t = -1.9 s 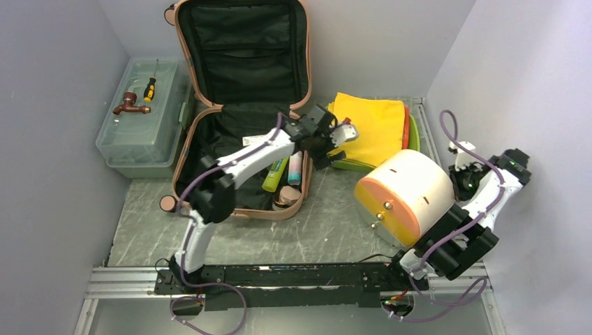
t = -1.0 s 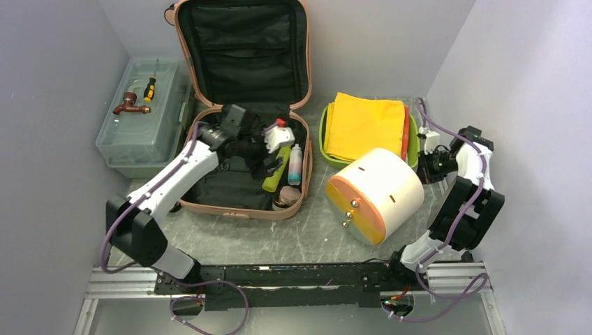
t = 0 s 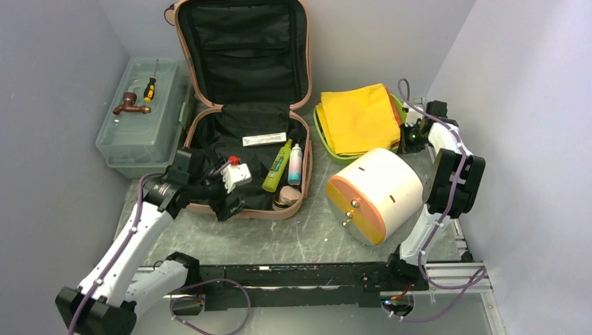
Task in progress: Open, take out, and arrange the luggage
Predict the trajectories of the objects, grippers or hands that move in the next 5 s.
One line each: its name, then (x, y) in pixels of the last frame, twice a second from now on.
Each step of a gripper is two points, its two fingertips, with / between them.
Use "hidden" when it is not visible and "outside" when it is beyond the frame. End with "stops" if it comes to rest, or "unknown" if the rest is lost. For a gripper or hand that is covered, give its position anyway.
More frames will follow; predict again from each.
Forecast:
cream round drawer organizer: (375, 196) (375, 196) (365, 197) (362, 198) (363, 198) (364, 199) (366, 208) (376, 214) stops
green tray: (360, 126) (362, 126) (364, 126) (367, 120) (367, 116) stops
folded yellow cloth: (358, 119) (357, 119) (356, 118) (363, 110) (364, 107) stops
left gripper: (243, 205)/(223, 220) (238, 214)/(220, 232) (234, 218)/(217, 236) (234, 216)/(216, 235) (235, 218)/(217, 233) (247, 215)/(228, 226) (311, 189)/(291, 201) (340, 173)/(322, 187) (343, 167)/(326, 183) (341, 182)/(326, 195) (340, 196)/(326, 208)
right gripper: (401, 133)/(403, 152) (387, 128)/(391, 148) (341, 138)/(348, 157) (334, 133)/(344, 150) (362, 129)/(370, 150) (385, 132)/(393, 155) (387, 154)/(398, 175) (399, 155)/(406, 177) (405, 156)/(409, 179) (407, 157)/(411, 180) (410, 158)/(412, 180)

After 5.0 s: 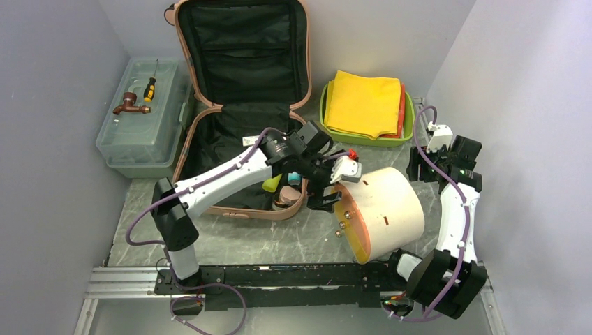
cream round drawer organizer: (378, 214) (388, 212) (391, 209) (378, 215) (373, 215) (368, 211) (366, 209) (366, 209) (370, 207) (372, 205) (373, 195)
left gripper: (339, 197)/(326, 209) (357, 204)/(340, 210) (359, 204)/(341, 210) (354, 189)/(334, 196) (352, 183)/(332, 192) (336, 152)/(318, 164) (318, 182)/(299, 191) (335, 206)/(319, 217) (344, 199)/(326, 214) (352, 185)/(334, 201) (351, 169)/(336, 183)
right gripper: (410, 158)/(413, 180) (413, 159)/(417, 181) (413, 156)/(417, 177) (407, 164)/(414, 188) (403, 171)/(413, 197) (407, 145)/(413, 172) (408, 152)/(418, 179) (398, 175)/(408, 201) (397, 172)/(407, 198) (396, 166)/(405, 190) (400, 144)/(403, 168)

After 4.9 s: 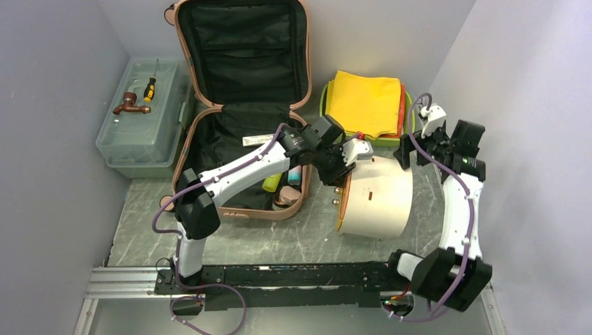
cream round drawer organizer: (374, 197) (367, 180) (359, 171) (350, 169) (351, 171) (349, 171) (350, 170) (363, 168) (369, 167) stops
yellow-green bottle: (277, 167) (277, 167) (277, 167) (277, 167) (277, 167) (277, 167) (277, 167) (277, 167) (277, 167) (290, 161) (305, 154)
left gripper: (352, 170)/(337, 184) (341, 159)/(327, 173) (333, 155)/(319, 170) (315, 155)/(305, 168) (309, 154)/(298, 167) (301, 154)/(289, 167) (294, 156)/(276, 167) (291, 159)/(275, 172) (292, 159)/(276, 176) (304, 156)/(290, 172) (316, 152)/(305, 168)
right gripper: (401, 143)/(403, 167) (399, 153)/(404, 176) (382, 160)/(393, 179) (355, 149)/(368, 166) (333, 148)/(348, 164) (329, 150)/(342, 166) (330, 147)/(342, 165) (347, 145)/(356, 163) (356, 153)/(367, 173) (366, 152)/(374, 172) (377, 148)/(381, 169)

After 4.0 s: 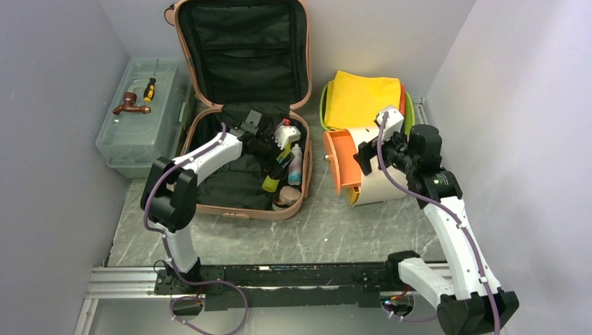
yellow-green bottle: (277, 167) (291, 161) (306, 154) (321, 147) (336, 140) hidden hidden hidden hidden hidden hidden
left gripper: (292, 159)/(277, 176) (305, 156)/(291, 172) (317, 152)/(306, 168) (330, 149)/(321, 163) (342, 145)/(336, 159) (314, 133)/(306, 147) (292, 130)/(282, 144) (285, 137)/(274, 151) (278, 144)/(266, 159) (270, 151)/(258, 166) (263, 158)/(251, 174)
right gripper: (356, 155)/(367, 174) (367, 151)/(375, 172) (378, 148)/(382, 169) (389, 145)/(389, 167) (400, 141)/(397, 164) (373, 138)/(378, 158) (355, 137)/(365, 155) (352, 137)/(363, 156) (349, 138)/(362, 157) (347, 139)/(360, 157) (344, 140)/(359, 158)

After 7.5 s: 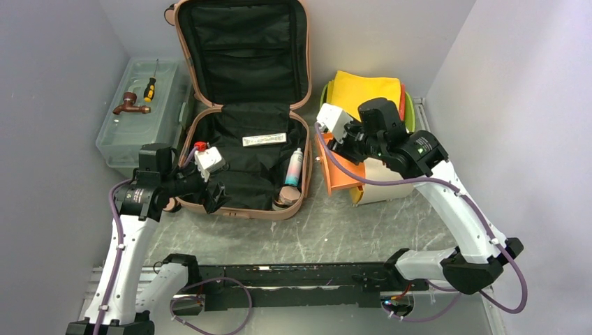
cream round drawer organizer: (371, 166) (373, 166) (374, 167) (376, 168) (378, 168) (380, 169) (381, 170) (383, 170) (385, 171) stops
left gripper: (227, 193)/(212, 211) (227, 191)/(213, 209) (227, 189)/(215, 207) (227, 186)/(216, 206) (227, 184)/(217, 204) (227, 181)/(219, 202) (228, 179)/(220, 200) (228, 177)/(221, 198) (228, 174)/(223, 197) (228, 172)/(224, 195) (228, 169)/(226, 193)
right gripper: (330, 144)/(352, 162) (330, 146)/(350, 163) (329, 148)/(348, 165) (329, 150)/(346, 166) (329, 152)/(345, 168) (328, 153)/(343, 169) (328, 155)/(341, 171) (327, 157)/(339, 172) (327, 159)/(338, 174) stops

